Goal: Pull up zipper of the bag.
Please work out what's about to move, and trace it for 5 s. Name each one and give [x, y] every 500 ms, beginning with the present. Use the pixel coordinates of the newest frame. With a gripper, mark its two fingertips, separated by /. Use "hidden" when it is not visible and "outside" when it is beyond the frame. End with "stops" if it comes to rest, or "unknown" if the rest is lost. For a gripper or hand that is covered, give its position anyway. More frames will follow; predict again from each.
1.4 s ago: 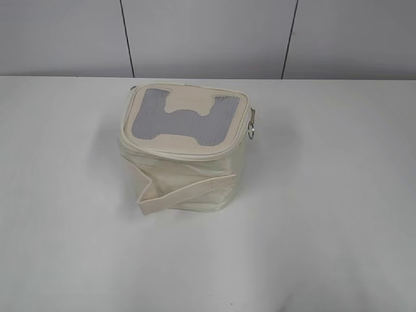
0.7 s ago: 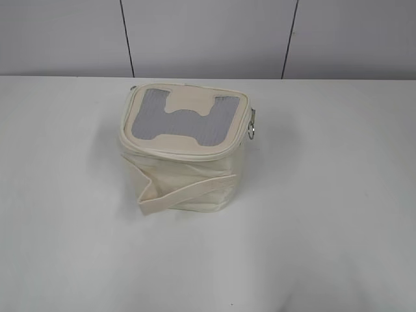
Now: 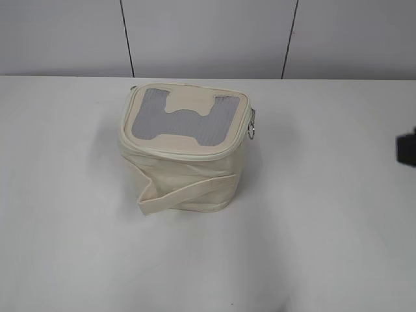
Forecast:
metal ring zipper pull: [133, 91] [133, 91] [133, 91] [132, 91] [131, 90] [131, 90] [131, 90] [131, 90] [131, 90] [130, 92] [126, 96]
robot's left gripper: outside outside outside outside outside [40, 64]/[56, 70] [84, 76]/[93, 90] [106, 82]/[111, 100] [130, 85]/[134, 103] [135, 83]/[139, 98] [127, 96]/[130, 110]
robot's right gripper: [411, 141]/outside [233, 46]/[243, 43] [163, 69]/[173, 62] [157, 95]/[167, 88] [163, 96]/[165, 95] stops

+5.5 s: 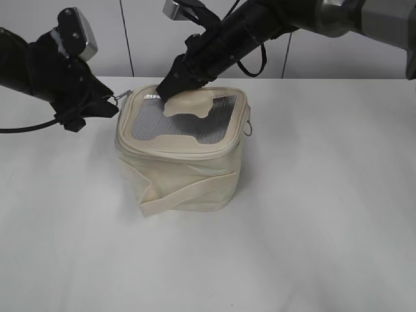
cream fabric bag with mesh lid: [183, 148] [182, 148] [183, 148] [196, 146] [194, 145] [191, 144] stops
metal ring zipper pull: [118, 98] [101, 120] [111, 164] [157, 170] [147, 157] [141, 156] [136, 154] [134, 153] [134, 152] [134, 148] [139, 145]
metal ring zipper pull: [248, 123] [248, 123] [246, 122] hidden [256, 116] [255, 118] [253, 120] stops
robot's left gripper: [109, 99]/[113, 113] [93, 121]/[98, 136] [110, 165]/[113, 181] [172, 176]/[177, 195] [128, 143]/[135, 159] [112, 145]/[119, 157] [139, 164]/[139, 164] [118, 135]/[137, 154] [123, 158]/[143, 171] [131, 161]/[131, 161] [131, 146]/[131, 146]
robot's right gripper: [161, 94]/[162, 93] [159, 94]/[160, 93] [159, 94]/[161, 93] [162, 99]/[164, 98] [173, 90]/[174, 90] stops

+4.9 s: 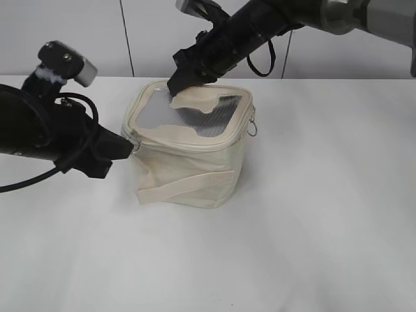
metal ring zipper pull: [133, 144] [158, 149] [176, 163] [183, 169] [183, 169] [183, 169] [183, 169] [183, 170] [190, 169] [203, 166] [198, 167]
robot's left gripper: [131, 148]/[131, 148] [153, 156]/[153, 156] [189, 167]/[190, 168] [101, 135]/[115, 149] [101, 52]/[114, 59] [200, 47]/[207, 54] [218, 70]/[224, 78] [231, 82]/[238, 90] [231, 102]/[232, 104] [233, 95]/[235, 96] [233, 95]/[235, 96]
robot's right gripper: [171, 90]/[172, 90] [170, 91]/[172, 91] [170, 92]/[172, 91] [175, 95]/[190, 94] [243, 70]/[258, 71] [263, 140]/[278, 139] [262, 137]/[277, 137] [263, 137]/[277, 137] [263, 136]/[277, 136] [264, 138]/[279, 137] [249, 137]/[262, 135]

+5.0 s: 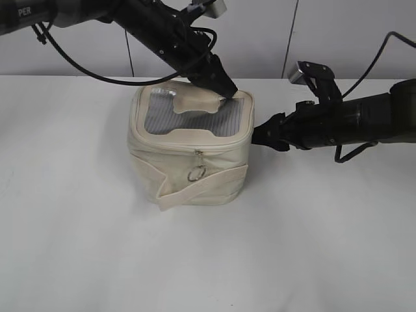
cream fabric bag with mesh lid: [191, 143] [191, 143] [191, 143] [191, 143] [191, 143] [191, 143] [189, 141] [187, 138] [186, 135] [189, 135] [192, 135]
metal ring zipper pull: [198, 167] [200, 167] [202, 167] [202, 167] [201, 167] [202, 167] [204, 163] [200, 160] [195, 158] [197, 161] [203, 159]
metal ring zipper pull: hidden hidden [255, 131] hidden hidden hidden hidden hidden [252, 121] [257, 130] [240, 147]
robot's left gripper: [233, 95]/[235, 96] [233, 95]/[235, 96] [233, 95]/[235, 96] [233, 95]/[234, 96] [233, 95]/[235, 96] [233, 95]/[235, 96] [232, 93]/[233, 94] [226, 90]/[227, 91] [227, 90]/[228, 91] [232, 93]/[233, 93] [231, 88]/[233, 88]
robot's right gripper: [249, 137]/[262, 135] [245, 119]/[254, 118] [252, 133]/[252, 133] [270, 154]/[271, 154] [262, 136]/[276, 133] [255, 135]/[272, 133] [239, 136]/[256, 132] [234, 120]/[237, 119] [250, 132]/[250, 132] [259, 150]/[259, 150] [245, 170]/[245, 170]

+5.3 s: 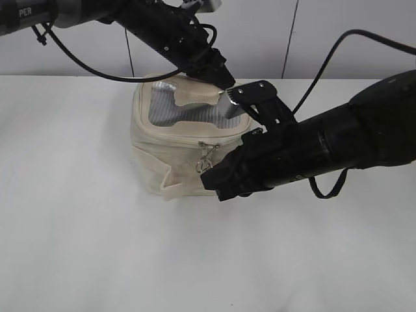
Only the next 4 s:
metal ring zipper pull: [203, 158] [196, 155] stops
robot's left gripper: [231, 86]/[233, 87] [229, 82]/[233, 83] [194, 22]/[205, 24] [97, 36]/[112, 39] outside stops
robot's right gripper: [203, 186]/[203, 186] [186, 179]/[192, 176] [276, 181]/[298, 176] [397, 225]/outside outside stops

